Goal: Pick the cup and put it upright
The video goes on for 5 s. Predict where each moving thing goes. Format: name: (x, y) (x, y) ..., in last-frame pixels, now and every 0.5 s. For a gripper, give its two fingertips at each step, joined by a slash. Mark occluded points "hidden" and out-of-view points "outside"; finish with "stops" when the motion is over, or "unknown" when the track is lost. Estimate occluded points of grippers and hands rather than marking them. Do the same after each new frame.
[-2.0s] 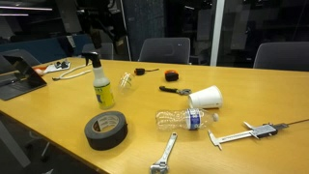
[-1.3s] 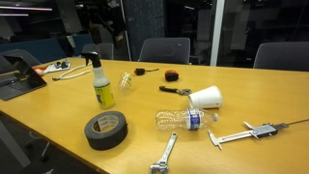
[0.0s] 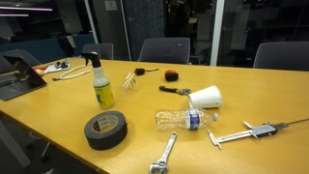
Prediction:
white paper cup: (206, 98) (206, 98) (206, 98) (206, 98) (206, 98) (206, 98) (206, 98) (203, 98) (201, 96) (208, 94) (231, 86)
gripper: (188, 33)/(172, 24) (212, 62)/(201, 52) (240, 81)/(231, 72) (233, 86)/(232, 78) (229, 91)/(229, 84) (221, 99)/(221, 92) (210, 102)/(211, 96) (206, 104)/(207, 101) (206, 103)/(206, 102) (214, 102)/(214, 102) (240, 87)/(240, 87)

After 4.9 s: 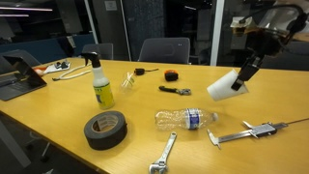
white paper cup: (227, 87) (240, 86) (242, 98) (258, 100) (260, 103) (261, 104) stops
gripper: (234, 91)/(234, 91) (245, 87)/(245, 87) (243, 96)/(243, 96) (257, 98)/(258, 98) (258, 102)/(258, 101) (259, 104)/(260, 103) (254, 107)/(261, 102) (250, 106)/(265, 96) (257, 101)/(272, 90) (264, 84)/(280, 71) (257, 49)/(270, 36)

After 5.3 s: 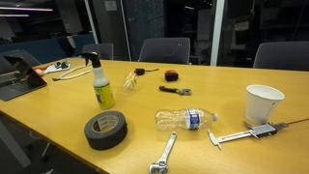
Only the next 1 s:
gripper: (248, 43)/(256, 30) (216, 77)/(218, 54) (215, 79)/(216, 55)

